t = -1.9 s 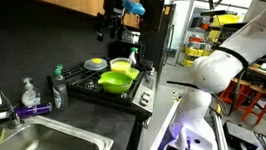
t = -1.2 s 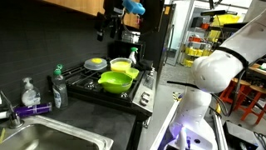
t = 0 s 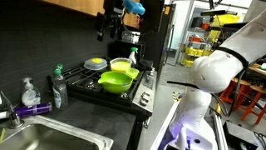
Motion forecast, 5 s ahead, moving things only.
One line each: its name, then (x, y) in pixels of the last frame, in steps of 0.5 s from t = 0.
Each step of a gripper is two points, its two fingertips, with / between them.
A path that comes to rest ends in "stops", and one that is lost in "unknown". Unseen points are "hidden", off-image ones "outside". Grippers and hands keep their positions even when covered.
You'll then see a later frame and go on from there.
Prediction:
robot gripper: (100, 41)/(112, 38) (100, 41)/(112, 38) (100, 41)/(112, 38) (98, 39)/(110, 36) (93, 33)/(106, 28) (93, 19)/(106, 14) (94, 6)/(106, 0) outside outside outside outside

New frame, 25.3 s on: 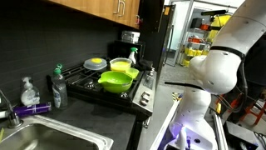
wooden cabinet door: (67, 3) (70, 3) (73, 3) (77, 3) (79, 4) (82, 4) (85, 4) (89, 4) (95, 4) (102, 3) (111, 3)

